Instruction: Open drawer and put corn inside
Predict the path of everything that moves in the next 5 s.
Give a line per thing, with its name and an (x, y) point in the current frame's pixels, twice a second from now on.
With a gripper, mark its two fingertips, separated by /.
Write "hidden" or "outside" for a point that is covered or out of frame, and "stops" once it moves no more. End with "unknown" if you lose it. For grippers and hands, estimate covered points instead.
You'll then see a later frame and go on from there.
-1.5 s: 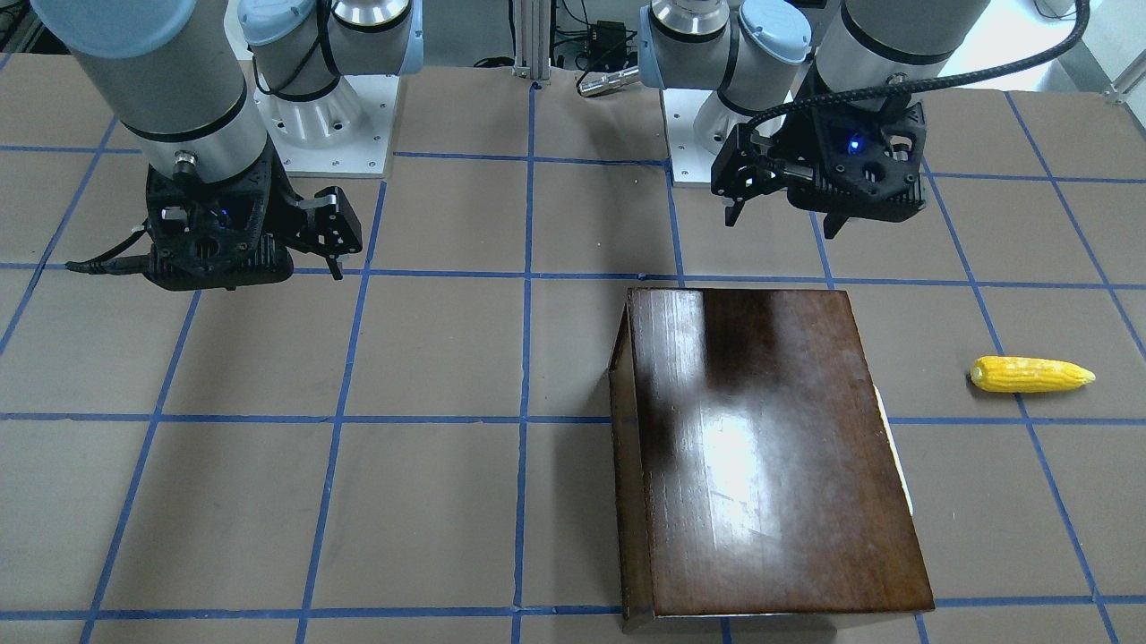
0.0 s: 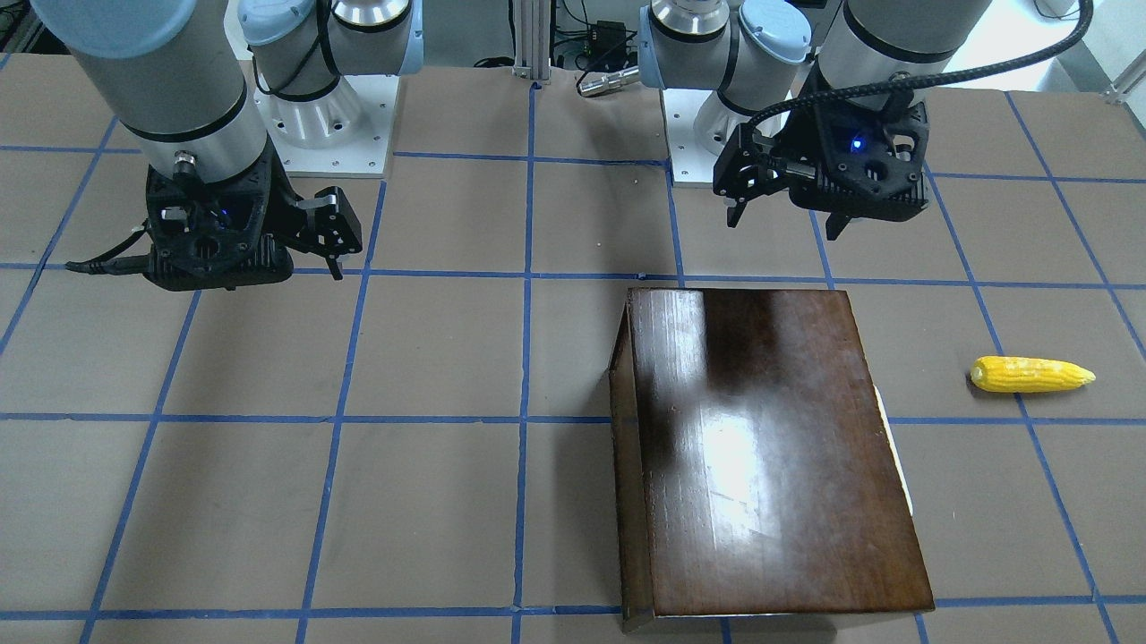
robot's left gripper: (822, 235)/(733, 223) (826, 229)/(737, 217) (872, 241)/(784, 231) (954, 325)/(874, 315) (973, 401)/(909, 388) (970, 430)/(915, 416) (948, 441)/(899, 428) (936, 443)/(888, 431) (925, 444)/(877, 434) (913, 443)/(867, 434) (908, 442)/(862, 433)

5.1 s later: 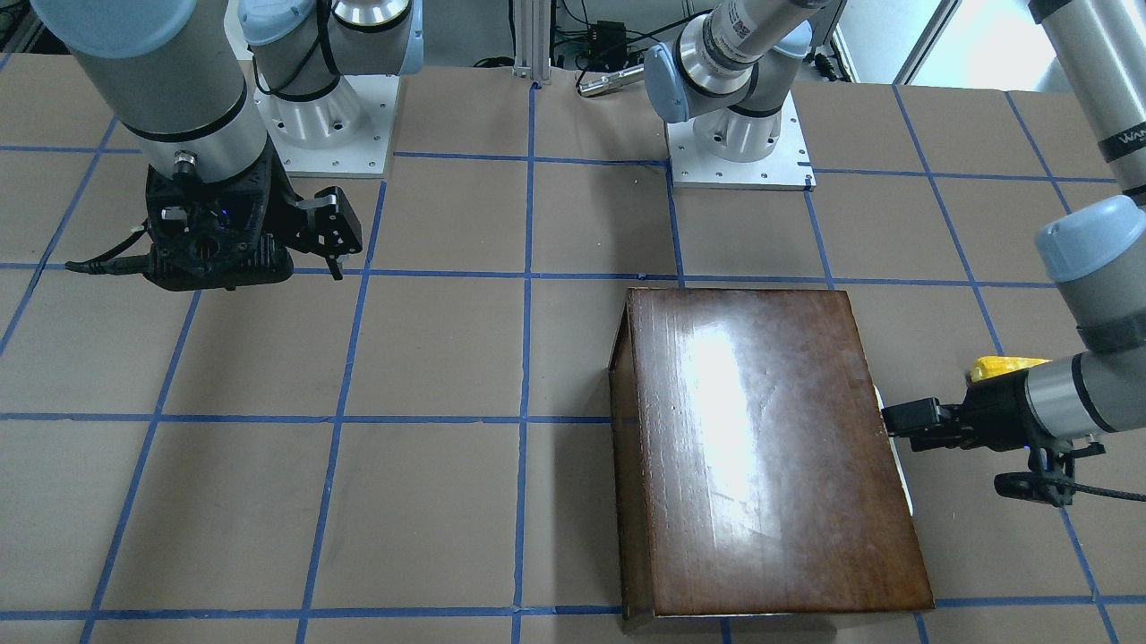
wooden drawer with white handle: (881, 449) (884, 450) (887, 450) (890, 451) (902, 452) (911, 453) (918, 454) (926, 454) (932, 455) stops
robot's left gripper: (906, 442)/(861, 433) (906, 446)/(860, 437) (913, 450)/(866, 440) (929, 452)/(879, 443) (947, 453)/(897, 445) (971, 454)/(921, 447) (979, 453)/(928, 447) (997, 452)/(948, 448) (1011, 453)/(961, 450) (1025, 452)/(975, 449) (1041, 444)/(988, 441)

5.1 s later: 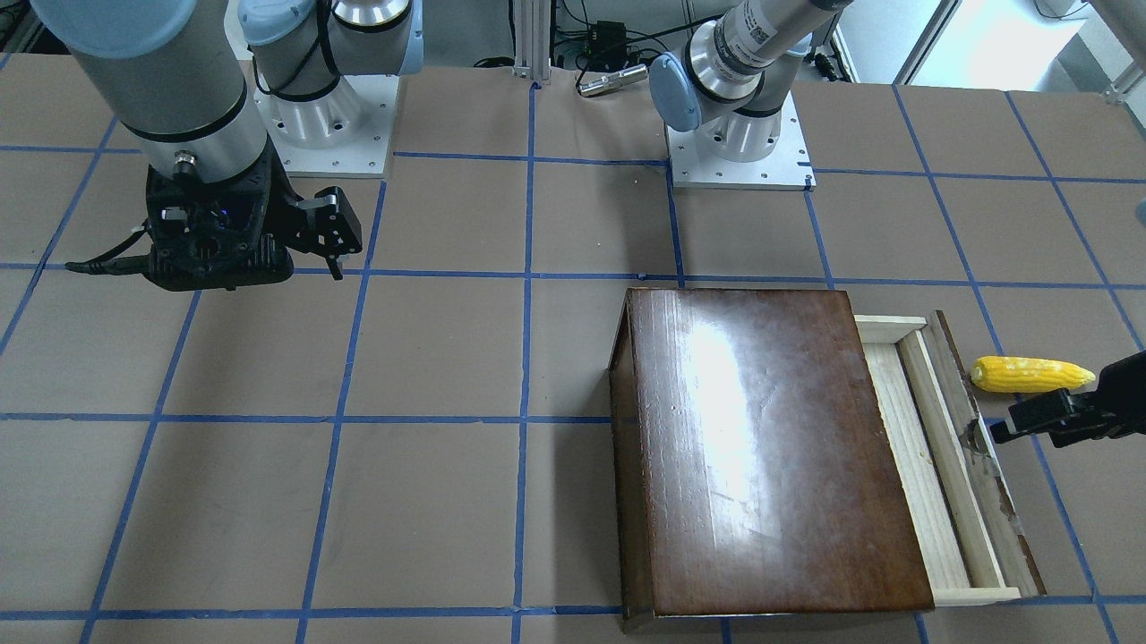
yellow corn cob: (1030, 374) (1030, 374) (1030, 374) (1030, 374) (1030, 374) (1030, 374) (1030, 374) (1030, 374) (1027, 375) (1035, 375) (1075, 367)
robot's left gripper: (1048, 439)/(993, 435) (1091, 379)/(1021, 361) (1093, 335)/(1029, 298) (1107, 364)/(1051, 313) (1080, 391)/(1043, 335) (1062, 391)/(1040, 336) (1047, 394)/(1032, 340) (1038, 400)/(1025, 350) (1028, 398)/(1018, 366) (1032, 392)/(1025, 370) (1075, 388)/(1062, 365)

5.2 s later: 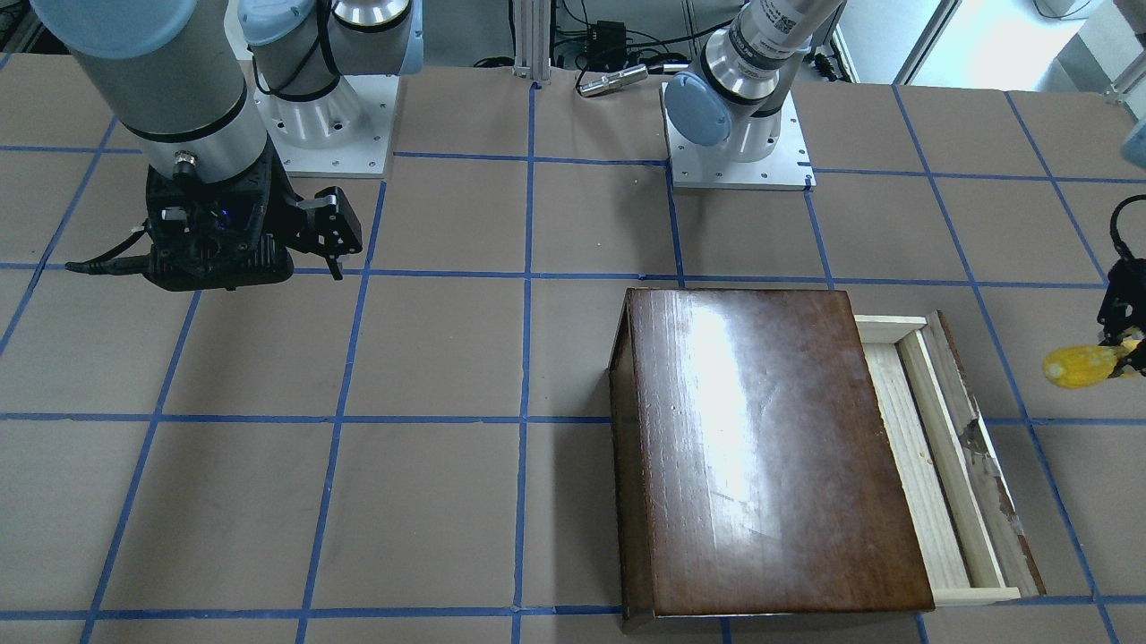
yellow corn cob: (1094, 363) (1090, 363) (1086, 363) (1047, 388) (1003, 418) (978, 449) (957, 466) (938, 472) stops
robot's left gripper: (1102, 377)/(1088, 359) (1136, 357)/(1115, 340) (1098, 369)/(1074, 356) (1035, 392)/(1011, 386) (999, 422)/(976, 420) (985, 462)/(963, 460) (948, 474)/(927, 471) (943, 474)/(923, 472) (971, 468)/(914, 461) (992, 428)/(914, 418) (927, 331)/(832, 319)

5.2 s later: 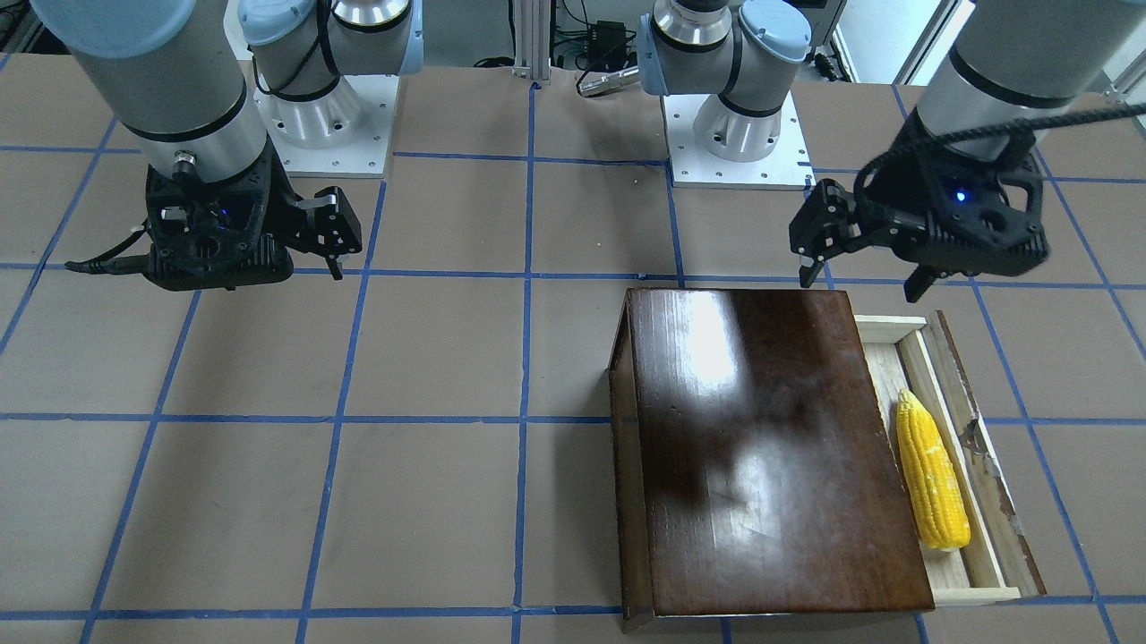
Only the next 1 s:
robot's left gripper: (889, 282)/(795, 269) (857, 251)/(767, 237) (868, 258)/(777, 246)

